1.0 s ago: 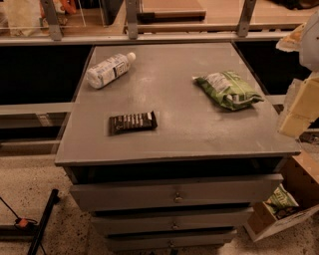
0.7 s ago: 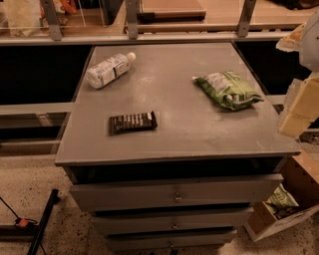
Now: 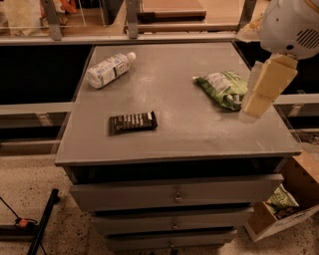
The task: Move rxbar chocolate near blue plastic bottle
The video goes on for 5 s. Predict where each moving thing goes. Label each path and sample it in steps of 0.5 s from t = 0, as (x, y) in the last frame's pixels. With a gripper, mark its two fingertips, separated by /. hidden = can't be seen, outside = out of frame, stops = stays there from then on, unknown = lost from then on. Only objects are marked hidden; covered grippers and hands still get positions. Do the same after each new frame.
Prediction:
robot gripper: (246, 120)/(238, 36) (227, 116)/(220, 38) (210, 117)/(205, 44) (194, 119)/(192, 52) (177, 122)/(179, 60) (175, 127)/(178, 69) (173, 132)/(177, 78) (170, 135)/(174, 85) (165, 137)/(167, 88) (156, 138)/(156, 89) (145, 136)/(143, 94)

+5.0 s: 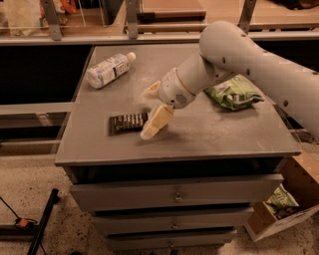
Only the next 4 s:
black chocolate rxbar: (133, 123) (133, 123) (131, 123) (137, 112) (144, 100) (140, 89) (136, 78) (132, 76) (129, 74)
robot gripper: (145, 136)/(143, 94) (137, 130)/(135, 107) (134, 128)/(132, 111) (140, 117)/(140, 99) (146, 106)/(148, 87) (141, 94)/(143, 78) (137, 82)/(138, 69) (133, 79)/(136, 67) (130, 77)/(133, 65)

